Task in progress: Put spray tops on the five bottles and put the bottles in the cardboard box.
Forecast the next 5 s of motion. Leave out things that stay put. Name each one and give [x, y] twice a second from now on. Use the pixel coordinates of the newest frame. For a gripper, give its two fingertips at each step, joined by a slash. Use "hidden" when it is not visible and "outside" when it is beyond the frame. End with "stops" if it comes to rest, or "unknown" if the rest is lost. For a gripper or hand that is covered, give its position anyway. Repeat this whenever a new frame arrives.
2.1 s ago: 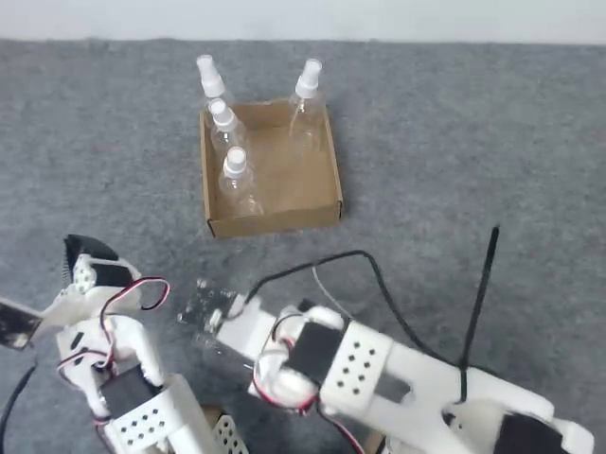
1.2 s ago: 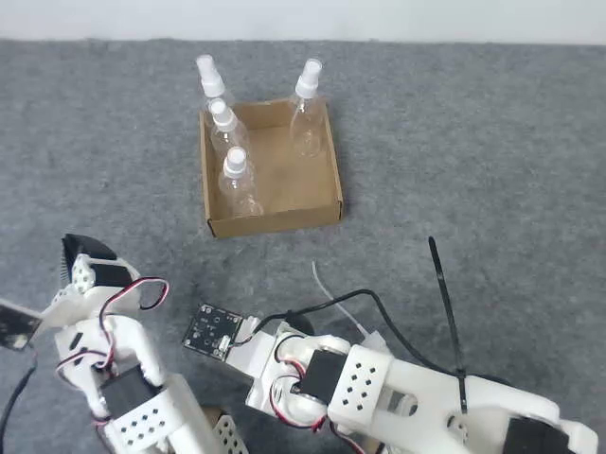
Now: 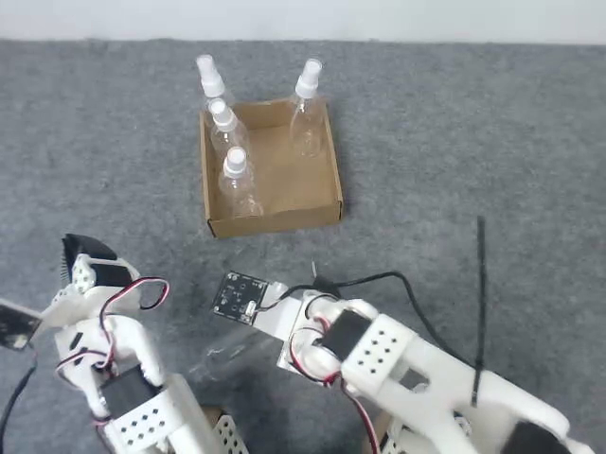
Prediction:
clear plastic bottle: [233, 351] [233, 351] [233, 351] [233, 351] [241, 352] [254, 355] [261, 351] [255, 320] [269, 275] [312, 256] [345, 252]
right gripper: [294, 340]/[315, 276] [288, 343]/[296, 267] [272, 356]/[271, 270] [264, 367]/[261, 287] [270, 369]/[264, 305] [278, 370]/[268, 321] [284, 363]/[275, 325] [283, 336]/[283, 296] [296, 298]/[304, 260] [334, 282]/[348, 246] [363, 281]/[381, 247]

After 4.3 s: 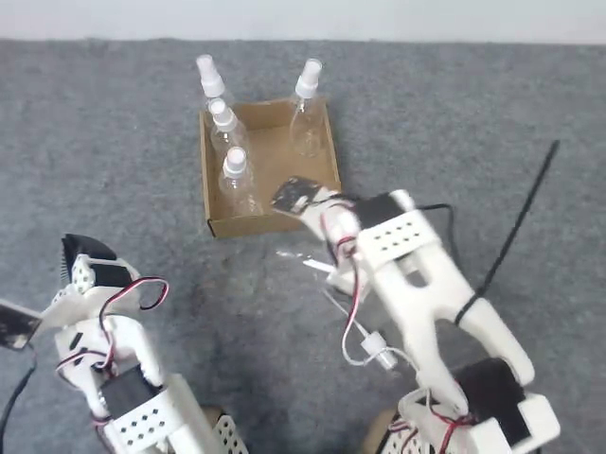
clear plastic bottle: [299, 257] [332, 254] [364, 250] [391, 244] [401, 240] [402, 239] hidden hidden hidden hidden hidden
right gripper: [322, 283]/[335, 246] [351, 282]/[368, 247] [380, 281]/[400, 248] [397, 279]/[422, 249] [396, 271]/[425, 245] [394, 264]/[426, 241] [389, 261]/[422, 238] [383, 262]/[416, 239] [378, 263]/[411, 240] stops

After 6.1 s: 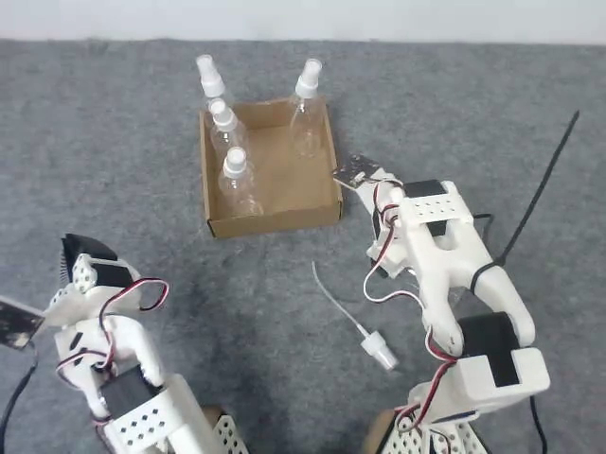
clear plastic bottle: [431, 279] hidden hidden hidden hidden [474, 250] [495, 249] [516, 248] hidden hidden [580, 268]
left gripper: [62, 239]/[67, 234] [62, 239]/[67, 234] [62, 239]/[67, 234] [64, 240]/[68, 235] [72, 246]/[77, 240] [101, 250]/[108, 247] [177, 262]/[186, 265] [252, 274]/[263, 282] [287, 295]/[293, 313] [314, 307]/[316, 334] [334, 311]/[330, 344]
right gripper: [386, 268]/[419, 245] [384, 259]/[421, 237] [400, 253]/[440, 238] [418, 249]/[461, 240] [432, 236]/[477, 234] [441, 235]/[487, 236] [465, 230]/[509, 236] [489, 225]/[532, 236] [500, 229]/[543, 243] [525, 236]/[564, 256] [562, 247]/[596, 275]

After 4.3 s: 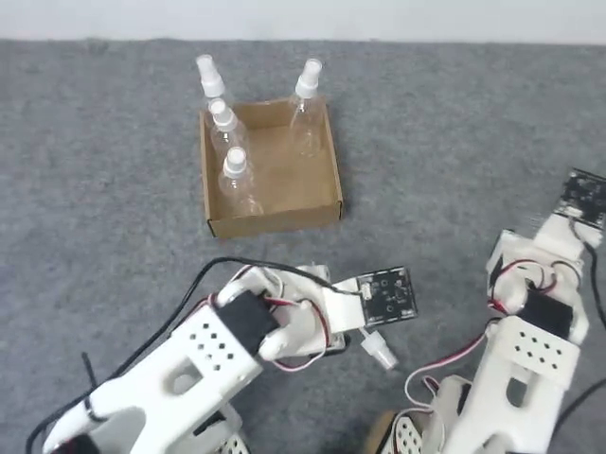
clear plastic bottle: hidden [580, 267] [582, 270] [582, 270] [582, 270] [582, 270] [582, 270] [582, 270] [575, 260] [556, 253] [525, 250]
white spray top with tube: [360, 327] [360, 327] [360, 327] [360, 327] [352, 328] [348, 331] [336, 334] [320, 339] [320, 339] [322, 319] [328, 318]
left gripper: [308, 307]/[312, 331] [324, 307]/[322, 337] [355, 322]/[347, 359] [373, 326]/[363, 356] [377, 333]/[362, 362] [371, 337]/[357, 362] [356, 341]/[347, 365] [341, 339]/[337, 359] [339, 334]/[342, 357] [336, 308]/[346, 330] [338, 300]/[351, 318]
right gripper: [508, 232]/[549, 247] [552, 244]/[587, 269] [566, 249]/[599, 278] [566, 249]/[599, 278] [566, 249]/[599, 278] [566, 249]/[599, 278] [566, 249]/[599, 278] [566, 249]/[599, 278] [553, 240]/[589, 265] [535, 236]/[574, 255] [501, 232]/[542, 245]

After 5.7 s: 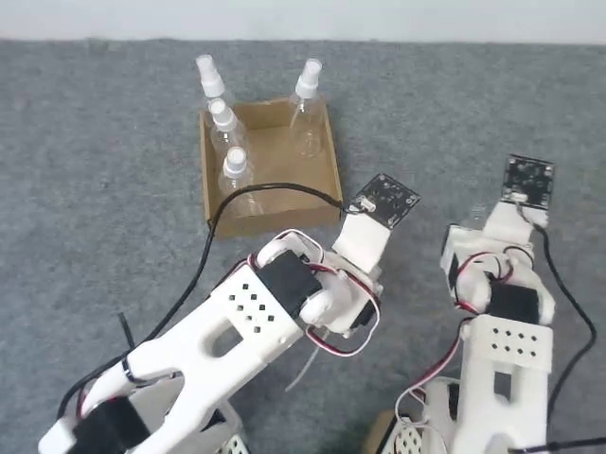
clear plastic bottle: [483, 246] [453, 244] [440, 244] [422, 243] [405, 245] [400, 246] [389, 250] [371, 256] [362, 258] [355, 258] [352, 254]
white spray top with tube: [337, 317] [320, 283] [301, 253] [272, 232] [248, 218] [235, 209] [215, 199] [221, 198] [230, 195] [233, 192] [236, 192]
left gripper: [341, 288]/[359, 301] [322, 251]/[343, 257] [289, 226]/[315, 228] [255, 208]/[283, 205] [232, 197]/[258, 190] [213, 191]/[238, 182] [187, 183]/[208, 172] [192, 182]/[210, 172] [200, 180]/[216, 170] [204, 178]/[220, 167] [208, 177]/[224, 166]
right gripper: [453, 225]/[498, 231] [419, 224]/[466, 226] [406, 227]/[453, 224] [393, 230]/[439, 224] [377, 235]/[423, 226] [372, 236]/[418, 225] [362, 243]/[405, 228] [343, 253]/[385, 233] [334, 258]/[374, 235] [328, 260]/[367, 234] [324, 254]/[361, 227]

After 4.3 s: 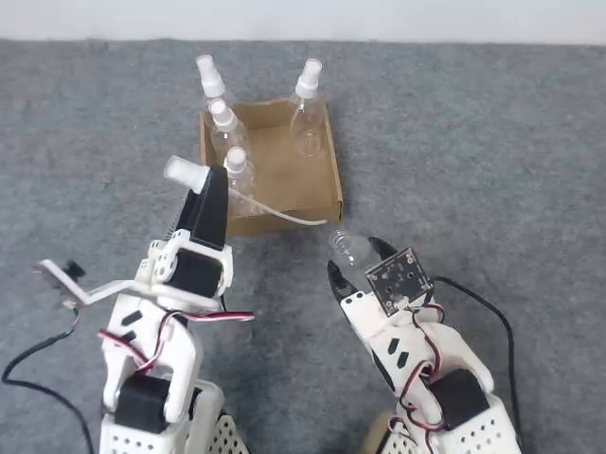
white spray top with tube: [232, 191] [234, 193] [240, 190] [245, 193] [252, 197] [254, 200] [248, 201] [251, 202] [251, 198] [242, 194] [250, 198]
left gripper: [203, 178]/[219, 166] [205, 179]/[222, 167] [211, 175]/[228, 164] [217, 177]/[235, 166] [225, 180]/[243, 169] [226, 182]/[245, 171] [218, 183]/[239, 172] [220, 184]/[241, 173] [221, 180]/[242, 170] [212, 178]/[232, 167] [220, 181]/[241, 170]
right gripper: [329, 261]/[369, 236] [326, 257]/[363, 231] [321, 249]/[359, 221] stops

